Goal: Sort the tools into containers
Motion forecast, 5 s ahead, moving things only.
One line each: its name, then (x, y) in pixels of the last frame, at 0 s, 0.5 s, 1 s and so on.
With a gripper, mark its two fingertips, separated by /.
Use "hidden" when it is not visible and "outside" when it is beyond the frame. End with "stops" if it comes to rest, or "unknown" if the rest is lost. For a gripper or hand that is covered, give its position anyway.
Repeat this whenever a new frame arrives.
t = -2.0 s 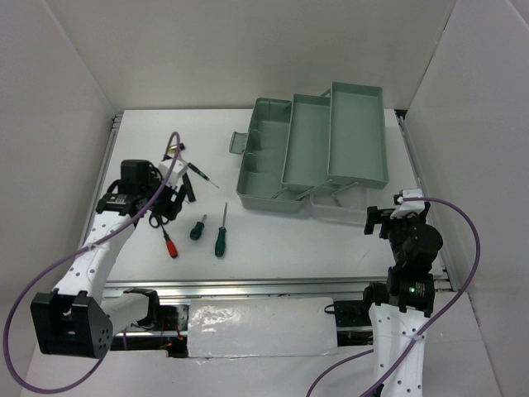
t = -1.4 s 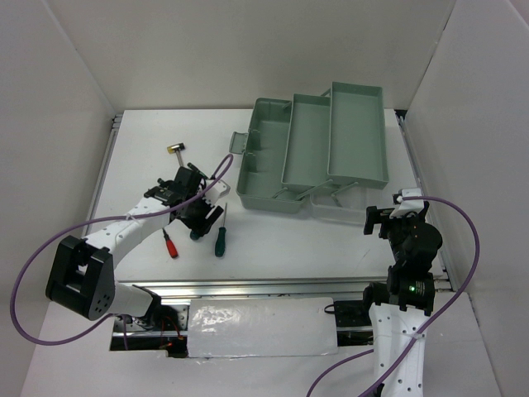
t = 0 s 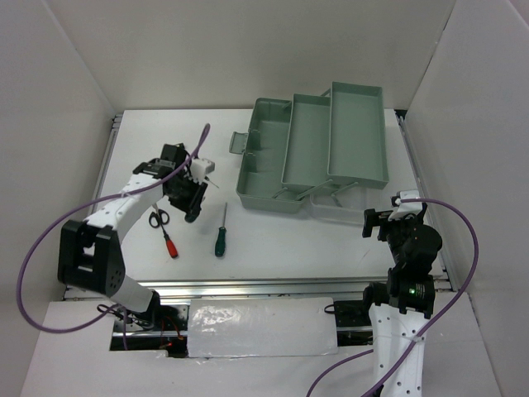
stubby green screwdriver: (195, 210) (231, 150) (261, 166) (286, 197) stops
long green screwdriver: (222, 232) (222, 232) (222, 232) (222, 232) (222, 232) (221, 231) (218, 228) (217, 167) (252, 159) (263, 170) (268, 175)
robot's left gripper: (192, 209)/(199, 213) (233, 150)/(241, 153) (253, 161)/(262, 164) (209, 162)/(227, 166) (195, 239)/(215, 241) (206, 241)/(224, 243) (215, 239)/(224, 240) (207, 184)/(216, 185) (252, 156)/(260, 157) (243, 155)/(265, 159) (164, 146)/(185, 151)
robot's right gripper: (367, 210)/(399, 207) (380, 191)/(413, 196) (374, 197)/(405, 204) (375, 202)/(406, 208) (378, 196)/(411, 203) (377, 199)/(409, 205) (377, 201)/(409, 206) (376, 204)/(408, 209) stops

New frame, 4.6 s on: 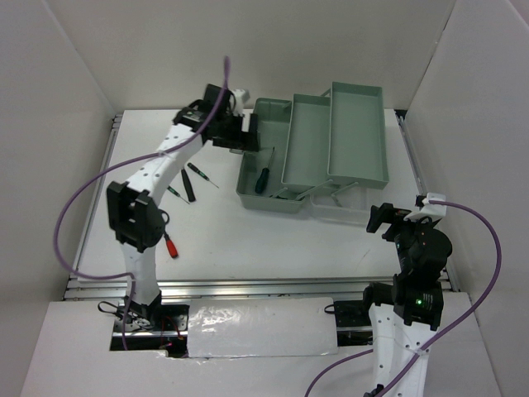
thin black-green precision screwdriver: (202, 175) (202, 175) (202, 175) (201, 175) (200, 176) (200, 176) (194, 161) (252, 132) (280, 155) hidden hidden
robot's left gripper: (233, 146)/(256, 148) (166, 149)/(185, 157) (181, 154)/(184, 170) (203, 165)/(201, 178) (202, 175)/(200, 181) (205, 177)/(205, 180) (193, 158)/(194, 161) (255, 126)/(257, 127) (263, 135)/(278, 138) (129, 141)/(145, 136) (145, 182)/(160, 176)

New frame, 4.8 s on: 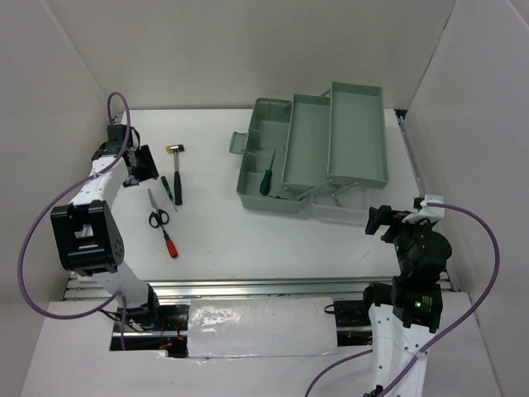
thin black-green precision screwdriver: (169, 192) (169, 192) (167, 191) (171, 182) (245, 168) (280, 182) stops
red-handled screwdriver: (168, 240) (168, 240) (168, 240) (168, 240) (168, 240) (168, 240) (168, 240) (168, 240) (168, 239) (173, 225) (235, 136)
robot's left gripper: (139, 182)/(156, 176) (155, 184)/(167, 179) (161, 186)/(166, 185) (160, 163)/(164, 162) (266, 129)/(271, 130) (226, 123)/(242, 126) (146, 221)/(162, 218) (159, 245)/(174, 239) (165, 243)/(179, 239) (169, 236)/(175, 234) (228, 147)/(234, 148)

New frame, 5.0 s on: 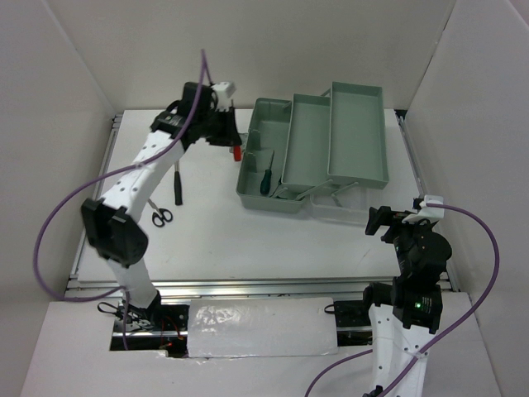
red-handled screwdriver: (236, 135) (271, 157) (275, 163) (276, 172) stops
small hammer with black handle: (177, 174) (177, 174) (177, 174) (177, 174) (177, 174) (175, 174) (191, 189) (202, 199) (202, 199) (203, 197) (204, 190)
robot's left gripper: (235, 142)/(241, 142) (264, 149)/(275, 152) (171, 113)/(191, 110) (172, 163)/(183, 161) (169, 178)/(181, 176) (173, 180)/(177, 179) (188, 153)/(189, 153) (182, 164)/(196, 163) (195, 181)/(204, 181) (200, 179)/(207, 179) (204, 174)/(204, 174)

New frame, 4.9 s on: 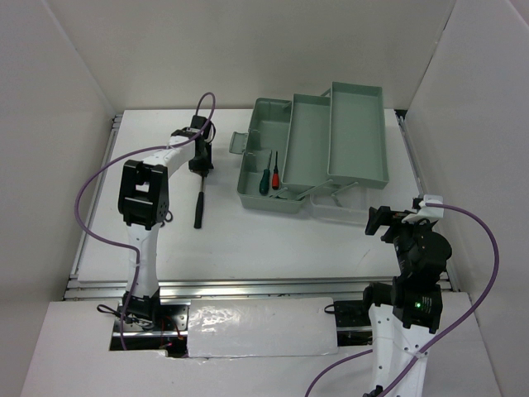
small hammer with black handle: (201, 194) (219, 174) (237, 154) (258, 136) (287, 124) (288, 133) (287, 136) (286, 139) (278, 133) (280, 135) (285, 136)
robot's left gripper: (204, 175)/(204, 175) (197, 167)/(197, 167) (213, 123)/(213, 123) (262, 107)/(262, 107) (296, 88)/(296, 88) (293, 101)/(293, 101) (295, 99)/(295, 99) (292, 105)/(292, 105) (280, 99)/(280, 99) (284, 102)/(284, 102) (289, 104)/(289, 104)
robot's right gripper: (373, 207)/(405, 210) (372, 207)/(405, 210) (372, 207)/(405, 210) (372, 207)/(405, 210) (370, 206)/(402, 208) (356, 128)/(373, 136) (294, 97)/(312, 99) (282, 111)/(297, 109) (292, 118)/(310, 114) (279, 120)/(294, 117) (280, 115)/(285, 114)

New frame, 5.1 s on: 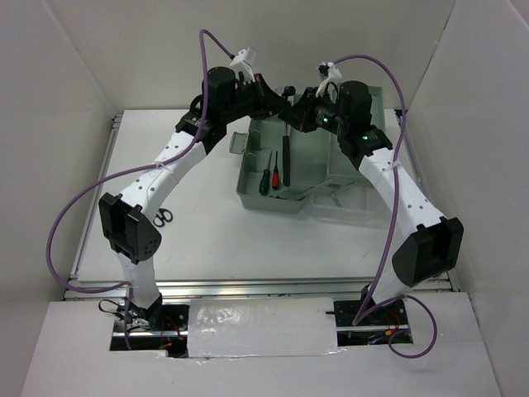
small hammer with black handle: (286, 136) (296, 130) (302, 130) (303, 133) (311, 141) (317, 146) stops
black-handled scissors: (159, 212) (159, 212) (159, 212) (159, 212) (159, 212) (159, 212) (159, 212) (159, 212) (159, 212) (172, 197) (208, 173)
robot's left gripper: (289, 104)/(289, 104) (268, 98)/(288, 94) (213, 104)/(233, 96) (200, 118)/(220, 109) (192, 126)/(212, 115) (146, 139)/(167, 124) (130, 199)/(145, 190) (151, 214)/(161, 209) (158, 220)/(167, 216) (167, 215)/(172, 212) (209, 178)/(214, 178)
robot's right gripper: (282, 114)/(283, 114) (294, 109)/(296, 109) (301, 111)/(303, 111) (300, 107)/(303, 107) (304, 116)/(323, 116) (296, 105)/(315, 104) (320, 117)/(341, 114) (324, 146)/(342, 144) (326, 146)/(343, 145) (312, 151)/(331, 149) (253, 152)/(270, 154)

